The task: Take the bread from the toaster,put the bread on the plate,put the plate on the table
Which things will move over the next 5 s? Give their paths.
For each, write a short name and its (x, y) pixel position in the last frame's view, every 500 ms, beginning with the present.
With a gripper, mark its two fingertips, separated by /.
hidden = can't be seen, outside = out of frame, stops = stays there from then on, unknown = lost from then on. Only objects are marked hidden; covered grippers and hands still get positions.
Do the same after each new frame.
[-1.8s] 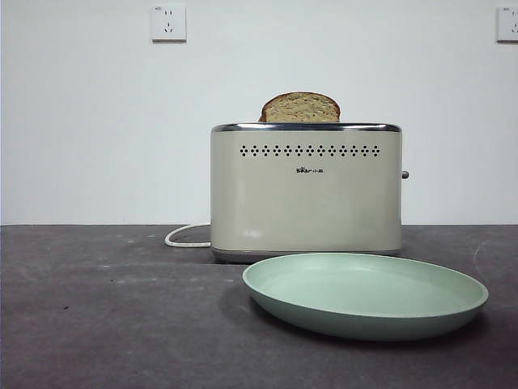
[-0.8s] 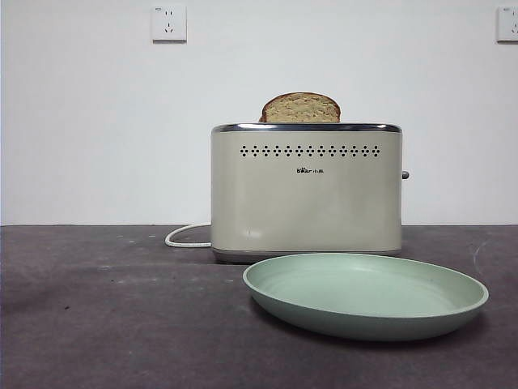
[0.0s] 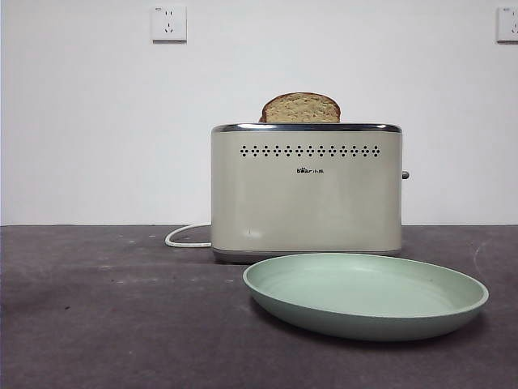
slice of bread: (301, 146) (301, 146) (301, 146) (301, 146) (301, 146) (301, 146) (301, 146) (301, 145) (290, 108) (272, 41) hidden
left gripper: outside outside outside outside (241, 2)/(202, 31) (277, 58)/(238, 74) (304, 102)/(268, 107) (301, 110)/(281, 111) (280, 71)/(275, 71) (257, 0)/(253, 0) outside

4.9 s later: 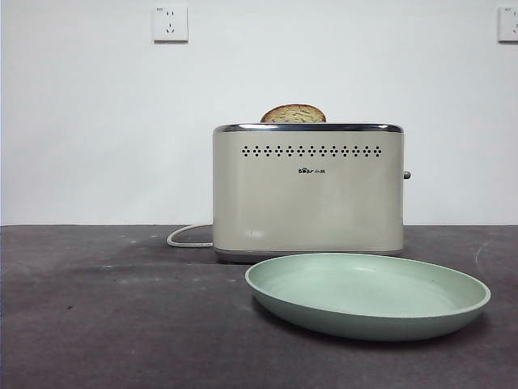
slice of bread: hidden hidden hidden (46, 0) (42, 2) (29, 5) (25, 4) (45, 42) (103, 150) (124, 204) (118, 217)
pale green plate: (365, 295) (365, 295) (365, 295) (365, 295) (365, 295) (364, 295) (308, 266) (170, 213) (116, 215) (119, 222) (121, 225)
left gripper: outside outside outside outside outside outside outside outside (114, 127)/(96, 135) (117, 110)/(83, 134) (122, 80)/(63, 133)
right gripper: outside outside (453, 63)/(514, 110) (425, 174)/(502, 221) (421, 245)/(491, 281) (430, 274)/(471, 289) (395, 256)/(405, 258) (283, 202)/(293, 203) (245, 199)/(255, 201) (250, 203)/(260, 205) (252, 205)/(262, 207)

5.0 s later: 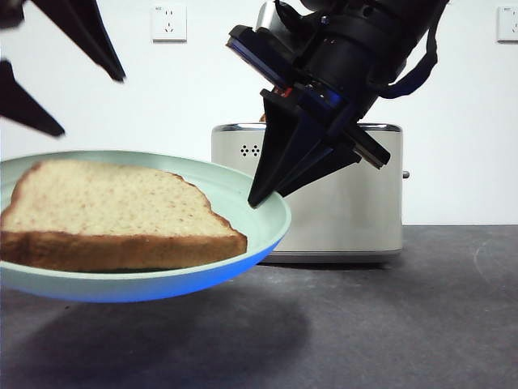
slice of bread: (118, 217) (122, 171) (225, 151) (270, 219) (266, 273) (249, 294) stops
pale green plate: (121, 225) (129, 179) (232, 155) (274, 222) (270, 278) (253, 300) stops
right gripper: (253, 205)/(262, 207) (261, 170)/(271, 171) (332, 150)/(341, 151) (366, 208)/(375, 209) (363, 262)/(372, 263) (345, 249)/(372, 258) (338, 177)/(397, 202) outside outside outside outside

